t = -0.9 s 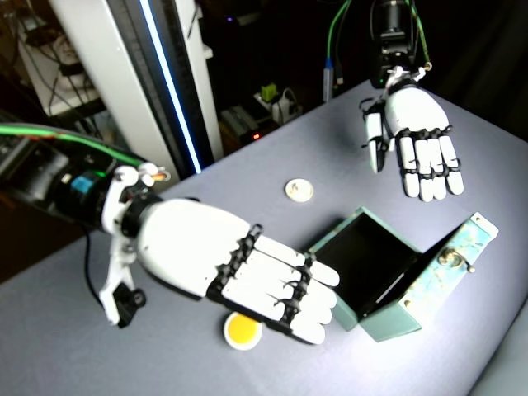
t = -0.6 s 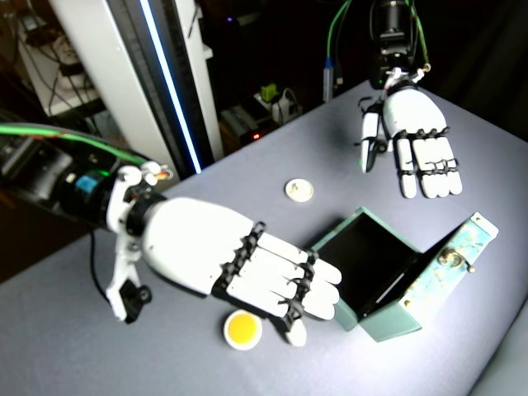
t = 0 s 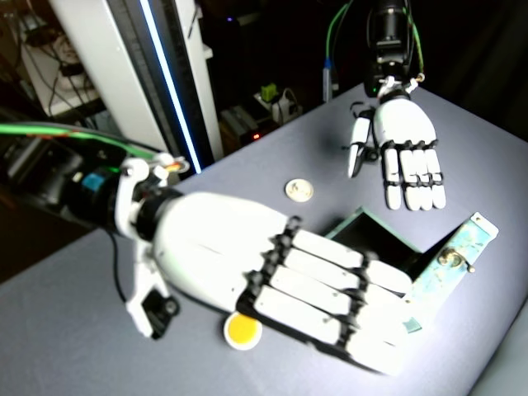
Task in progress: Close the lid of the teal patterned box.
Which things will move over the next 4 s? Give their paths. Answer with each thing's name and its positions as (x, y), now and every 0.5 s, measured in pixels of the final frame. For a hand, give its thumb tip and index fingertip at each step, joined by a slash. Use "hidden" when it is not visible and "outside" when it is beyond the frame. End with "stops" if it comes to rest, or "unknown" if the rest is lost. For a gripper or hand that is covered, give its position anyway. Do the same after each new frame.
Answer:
teal patterned box with hinged lid: (396, 274) (396, 274) (396, 274) (397, 275) (392, 271) (384, 266) (376, 262) (370, 262) (365, 263)
left robot hand: (318, 259)/(409, 286) (380, 271)/(487, 302) (382, 278)/(478, 329) (366, 277)/(430, 331) (354, 267)/(406, 319) (334, 250)/(382, 298) (304, 226)/(350, 269) (265, 202)/(312, 242) (221, 177)/(269, 217)
right robot hand: (351, 177)/(394, 208) (342, 186)/(381, 221) (344, 190)/(383, 225) (344, 188)/(382, 223) (343, 187)/(381, 220) (338, 182)/(375, 215) (328, 173)/(362, 206) (329, 157)/(366, 184) (336, 137)/(381, 153)

